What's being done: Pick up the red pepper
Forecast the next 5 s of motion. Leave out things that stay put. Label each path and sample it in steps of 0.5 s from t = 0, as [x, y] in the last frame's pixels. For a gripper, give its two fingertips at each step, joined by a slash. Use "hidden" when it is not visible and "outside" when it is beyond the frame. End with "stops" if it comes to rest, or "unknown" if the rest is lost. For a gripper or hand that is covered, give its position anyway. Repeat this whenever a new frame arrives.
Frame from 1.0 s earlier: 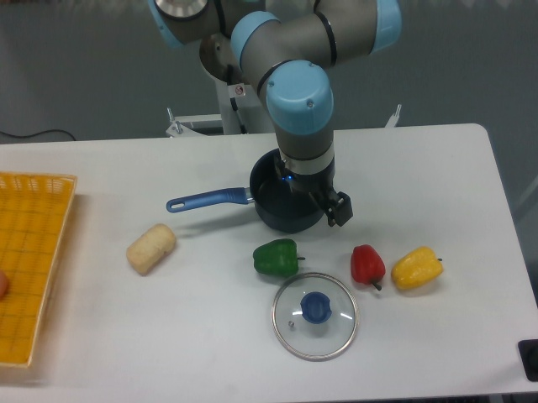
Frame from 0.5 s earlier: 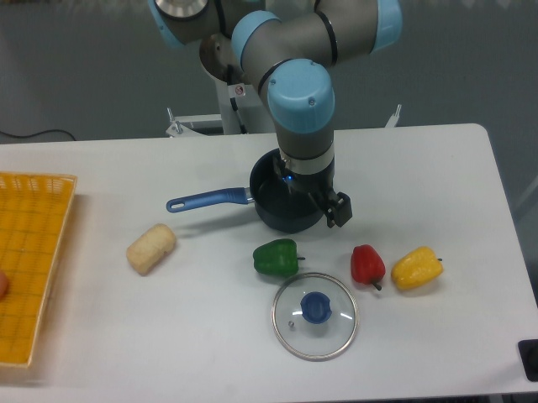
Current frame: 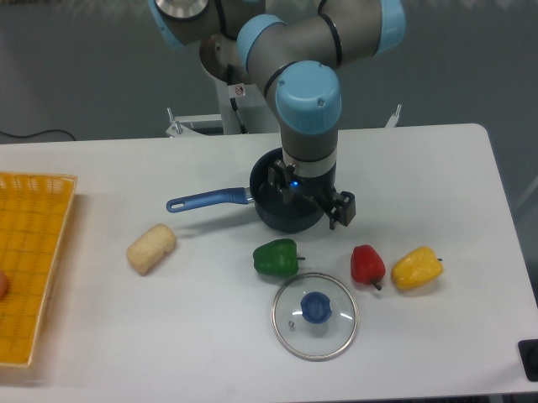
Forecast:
gripper: [332, 225]/[290, 201] [339, 227]/[293, 211] [373, 227]/[327, 225] [391, 224]/[344, 228] [397, 233]/[351, 240] [414, 231]/[370, 242] [403, 258]/[358, 267] [394, 263]/[350, 272] [394, 264]/[351, 273] [390, 264]/[348, 273] [390, 264]/[347, 273]

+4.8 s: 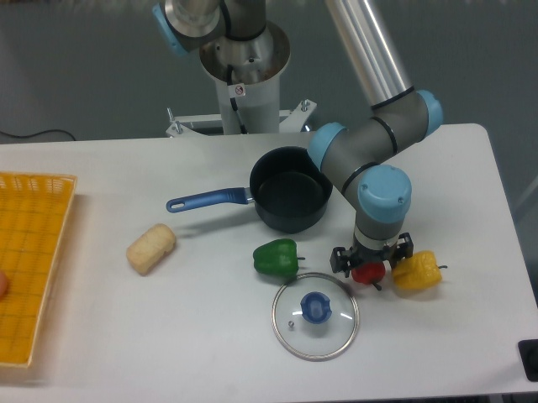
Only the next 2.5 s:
red pepper: [367, 265] [367, 265] [368, 266] [368, 267] [363, 264] [356, 260]
gripper: [390, 264]/[347, 272] [388, 264]/[346, 273] [387, 263]/[346, 271] [379, 267]/[355, 272] [377, 268]/[354, 270] [357, 256]/[334, 252]

